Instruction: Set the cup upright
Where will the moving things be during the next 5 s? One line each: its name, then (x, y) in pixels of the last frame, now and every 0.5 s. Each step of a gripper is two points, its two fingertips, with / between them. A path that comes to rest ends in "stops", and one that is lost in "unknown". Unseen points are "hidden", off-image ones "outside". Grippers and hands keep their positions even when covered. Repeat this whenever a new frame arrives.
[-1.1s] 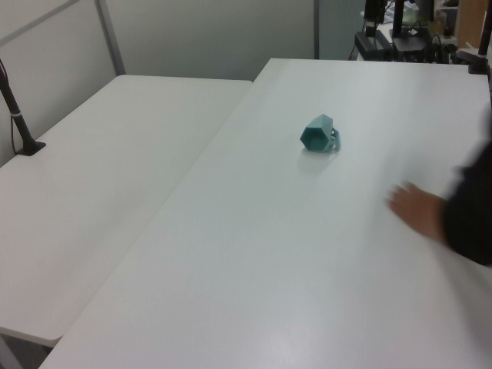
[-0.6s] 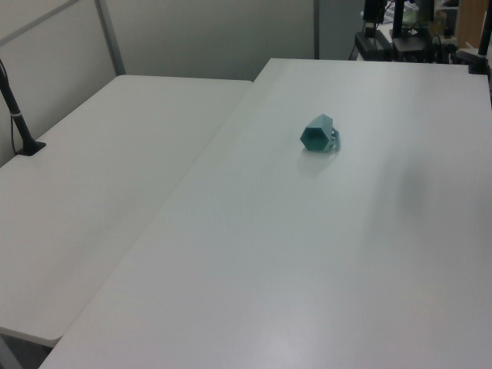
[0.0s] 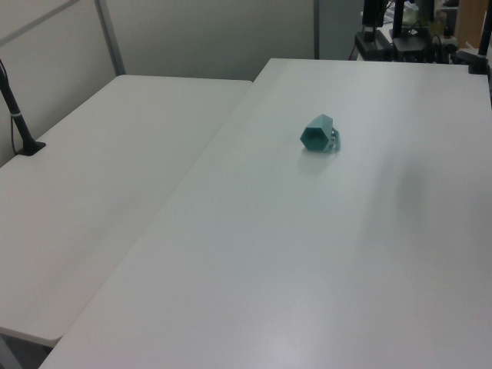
teal hexagonal cup: (320, 135) (320, 135) (320, 135) (320, 135) (320, 135) (320, 135) (320, 134) (319, 134) (317, 130) (325, 114) (352, 104)
gripper: (378, 27)/(369, 40) (352, 59)/(338, 81) (332, 85)/(321, 117) (318, 109)/(313, 142) (317, 110)/(312, 143) (316, 111)/(309, 142) (318, 110)/(312, 136) (315, 121)/(314, 125) (315, 120)/(314, 124) (321, 92)/(320, 93) (361, 86)/(360, 87)

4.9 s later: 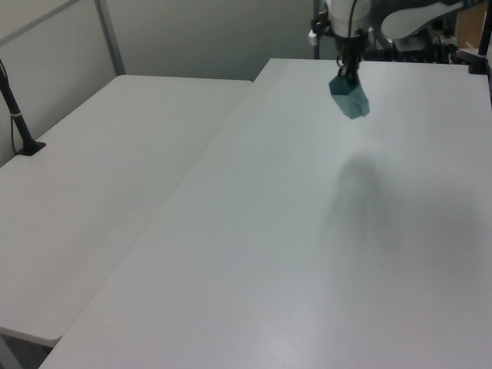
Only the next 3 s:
teal hexagonal cup: (350, 97) (358, 124) (354, 141) (354, 151) stops
gripper: (351, 80)/(351, 81) (364, 110)/(363, 111) (364, 129)/(363, 130) (364, 139)/(363, 139) (364, 133)/(356, 136) (365, 91)/(344, 98) (385, 36)/(371, 45)

